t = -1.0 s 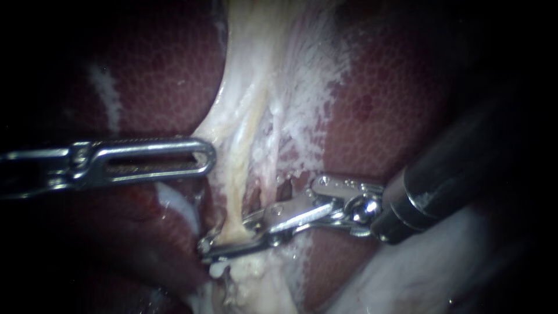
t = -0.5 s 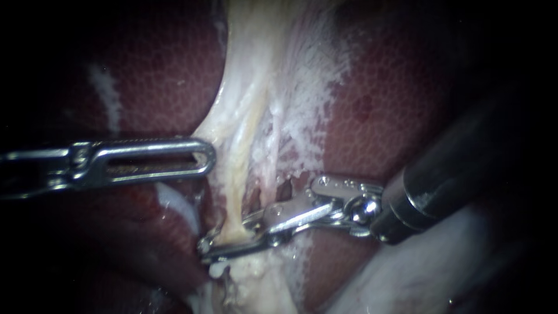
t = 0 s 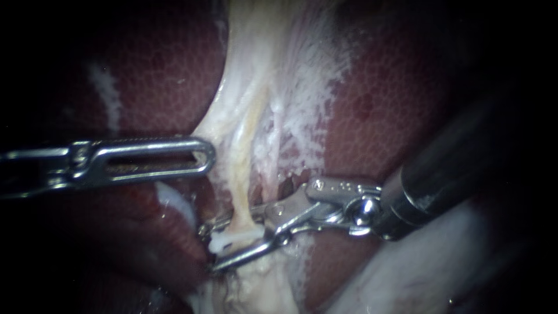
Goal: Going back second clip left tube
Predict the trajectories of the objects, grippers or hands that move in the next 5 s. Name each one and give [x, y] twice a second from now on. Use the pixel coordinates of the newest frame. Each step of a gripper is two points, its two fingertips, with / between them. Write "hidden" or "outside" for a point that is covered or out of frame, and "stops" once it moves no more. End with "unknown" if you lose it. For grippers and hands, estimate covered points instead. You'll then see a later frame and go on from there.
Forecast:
white surgical clip: [235, 238] [241, 235] [245, 233] [246, 240] [246, 242] [244, 244] [245, 245] [247, 244] [247, 242] [247, 240] [249, 250]
white surgical clip: [237, 252] [241, 249] [244, 245] [246, 237] [247, 234] [246, 237] [246, 238] [246, 242] [245, 249] [244, 253] [251, 263]
right gripper: [201, 231]/[214, 270] [207, 224]/[219, 271] [219, 216]/[232, 269] [256, 203]/[271, 256] [267, 200]/[282, 253] [247, 210]/[261, 266] [238, 215]/[251, 270] [237, 216]/[252, 271] [235, 220]/[248, 275] [235, 222]/[244, 282] [227, 241]/[245, 296]

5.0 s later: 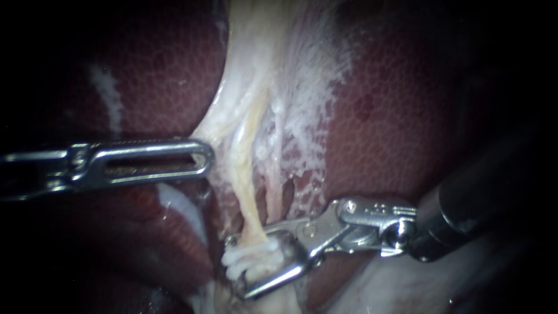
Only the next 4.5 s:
white surgical clip: [249, 250] [249, 242] [245, 238] [243, 237] [242, 235] [242, 234] [248, 232] [256, 231] [259, 230] [261, 229]
white surgical clip: [251, 263] [250, 256] [246, 252] [243, 250] [242, 248] [242, 248] [249, 246] [257, 245] stops
yellowish tube (cystic duct): [242, 178] [242, 174] [240, 171] [239, 169] [237, 168] [236, 167] [247, 165] [261, 164] [267, 163] [270, 162]
left gripper: [214, 159]/[210, 154] [214, 158]/[210, 153] [213, 158]/[209, 153] [211, 158]/[208, 152] [210, 155]/[206, 150] [209, 153]/[206, 148] [221, 156]/[218, 150] [238, 159]/[235, 154] [250, 158]/[247, 153] [257, 158]/[254, 153]
right gripper: [227, 241]/[245, 296] [228, 230]/[242, 288] [243, 213]/[257, 268] [267, 197]/[281, 252] [301, 181]/[314, 241] [339, 162]/[352, 225] [355, 154]/[367, 219] stops

